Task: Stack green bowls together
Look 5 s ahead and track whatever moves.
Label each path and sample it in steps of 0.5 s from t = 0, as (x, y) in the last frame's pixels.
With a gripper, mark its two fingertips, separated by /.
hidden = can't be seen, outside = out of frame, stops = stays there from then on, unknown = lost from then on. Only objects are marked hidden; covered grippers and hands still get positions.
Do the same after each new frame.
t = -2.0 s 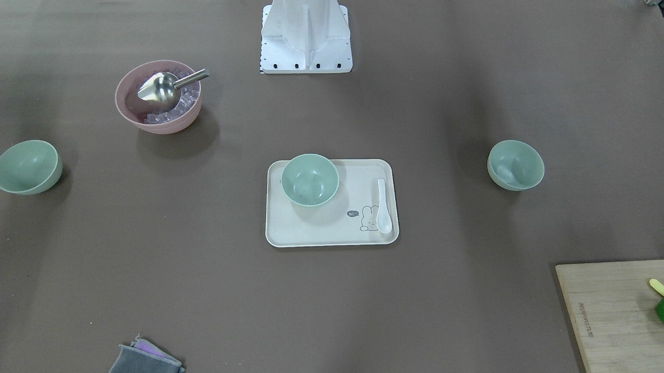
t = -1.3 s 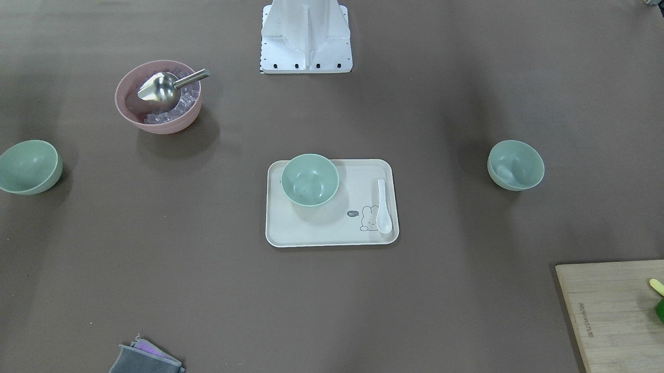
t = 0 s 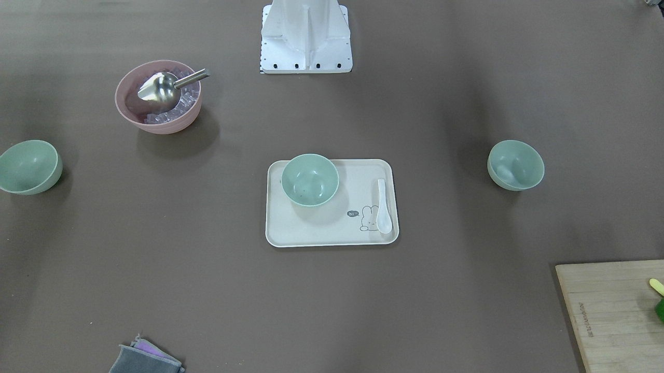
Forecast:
robot's left gripper: outside outside outside outside outside outside outside outside/(657, 159) (649, 169)/(610, 167) (612, 174)/(574, 172) (584, 173)/(549, 171)

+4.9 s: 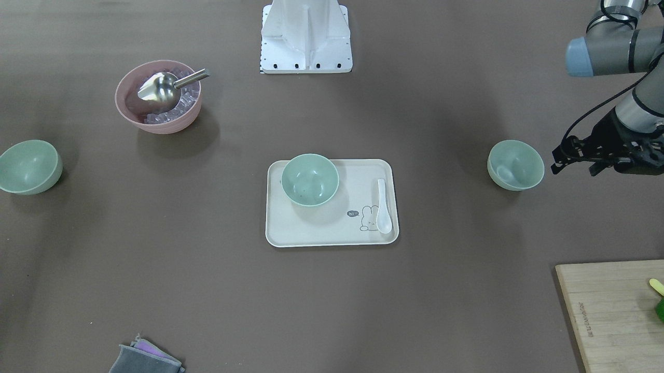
green bowl: (516, 165) (516, 165) (516, 165) (516, 165) (516, 165) (516, 165) (516, 165) (513, 163) (509, 157) (507, 158) (504, 159)
robot's left gripper: (590, 174)/(554, 171) (568, 167)/(535, 164) (555, 165)/(534, 163) (551, 166)/(535, 165) (550, 168)/(535, 166) (546, 168)/(536, 166) (543, 167)/(533, 166) (539, 166)/(535, 166) (535, 160)/(534, 159) (541, 158)/(539, 157) (527, 160)/(526, 160)

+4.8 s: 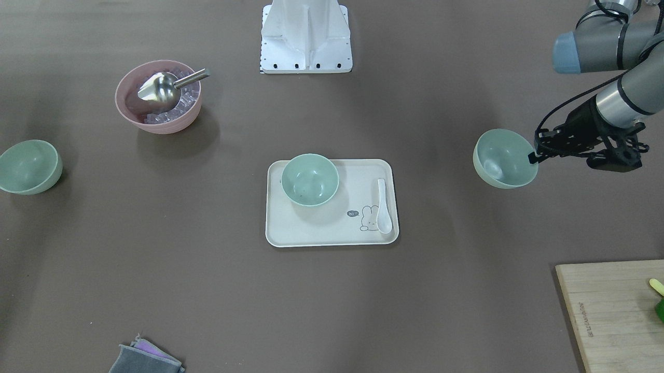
green bowl: (505, 159) (502, 159) (498, 159) (496, 159) (497, 159) (497, 159) (497, 159) (497, 159) (497, 159) (483, 160) (433, 163)
robot's left gripper: (532, 161)/(531, 161) (524, 160)/(523, 160) (523, 159)/(522, 159) (524, 160)/(522, 160) (524, 160)/(523, 160) (524, 160)/(523, 160) (524, 160)/(523, 160) (524, 160)/(523, 160) (524, 160)/(523, 160) (522, 160)/(521, 160) (471, 164)/(470, 164)
robot's right gripper: outside outside (9, 176)/outside (19, 175)/outside (15, 173)/outside (10, 172)/outside (7, 172)/outside (5, 171)/outside (2, 170)/outside outside outside

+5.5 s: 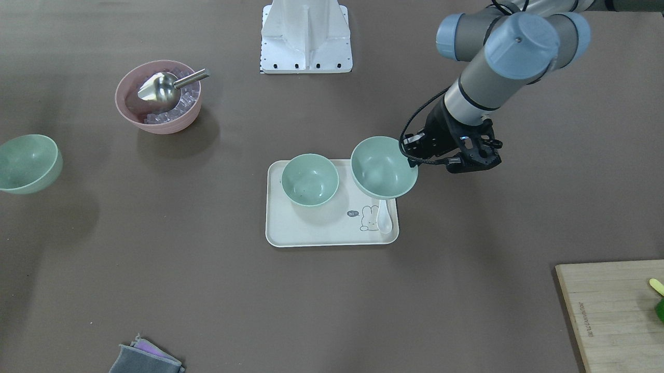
green bowl: (384, 167) (352, 168) (320, 169) (311, 172) stops
robot's left gripper: (412, 164)/(410, 164) (376, 158)/(374, 158) (346, 158)/(344, 158) (336, 167)/(335, 168) stops

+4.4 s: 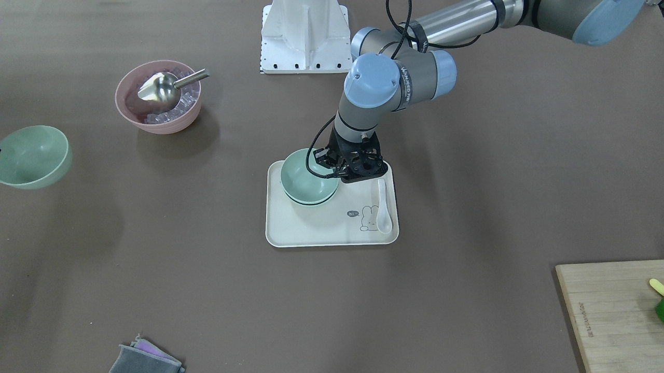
green bowl: (33, 157) (33, 157) (33, 157) (34, 156) (44, 151) (69, 137) (145, 138) (226, 140) (291, 151) (306, 159) (307, 161)
robot's left gripper: (336, 170)/(335, 170) (336, 171)/(335, 172) (336, 171)/(334, 171) (343, 168)/(325, 171) (369, 164)/(332, 167) (427, 173)/(390, 172) (484, 180)/(445, 177) (510, 182)/(470, 178) stops
robot's right gripper: outside outside outside outside outside (26, 130)/(24, 130) (127, 125)/(125, 125) (211, 136)/(209, 137) (260, 151)/(258, 151) (276, 160)/(274, 160) (278, 163)/(276, 163)

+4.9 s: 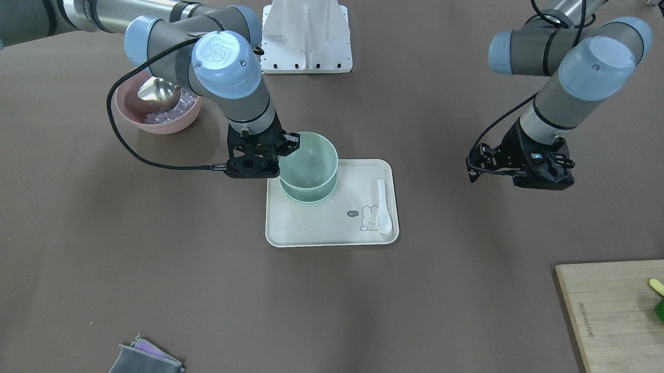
robot's right gripper: (277, 162)/(276, 162) (280, 169)/(278, 169) (281, 169)/(279, 169) (282, 169)/(280, 169) (283, 171)/(281, 172) stops

